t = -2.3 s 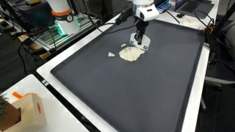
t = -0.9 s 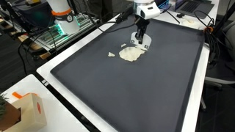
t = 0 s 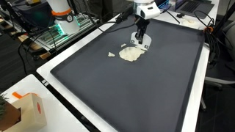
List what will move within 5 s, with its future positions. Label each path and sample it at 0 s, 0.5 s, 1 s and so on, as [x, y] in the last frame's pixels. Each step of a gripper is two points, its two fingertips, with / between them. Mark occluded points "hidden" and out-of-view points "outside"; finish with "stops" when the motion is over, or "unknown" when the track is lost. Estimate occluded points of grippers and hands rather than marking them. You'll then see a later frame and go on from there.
white dough scraper: [141, 41] [141, 40] [142, 39] [139, 39] [134, 38] [129, 37] [127, 39] stops
gripper: [140, 44]/[141, 43] [140, 44]/[141, 43] [141, 43]/[141, 43] [139, 42]/[139, 42] [132, 42]/[132, 42] [126, 40]/[127, 41] [124, 42]/[124, 42] stops

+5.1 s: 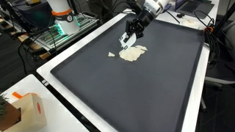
white dough scraper: [127, 40] [131, 40] [138, 38] [143, 35] [146, 31] [147, 28] [145, 25] [143, 24] [140, 26] [136, 28] [134, 30]
gripper: [125, 42]/[125, 43] [129, 43]/[129, 43] [136, 42]/[137, 42] [142, 38]/[143, 38] [146, 34]/[147, 34] [146, 32]/[146, 32] [145, 29]/[145, 29] [143, 28]/[144, 28] [140, 30]/[140, 29] [135, 32]/[135, 31] [133, 34]/[133, 33]

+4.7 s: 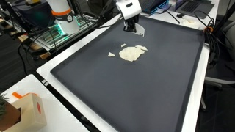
white dough scraper: [135, 29] [134, 31] [132, 35] [129, 39] [127, 42] [126, 44] [126, 42] [126, 37] [125, 29] [126, 20] [126, 12]
gripper: [134, 32]/[135, 32] [133, 35]/[133, 35] [131, 38]/[131, 37] [128, 41]/[128, 40] [126, 44]/[126, 43] [125, 46]/[126, 45] [125, 45]/[125, 45] [124, 40]/[124, 39] [124, 33]/[124, 32] [125, 24]/[126, 24] [126, 16]/[126, 16]

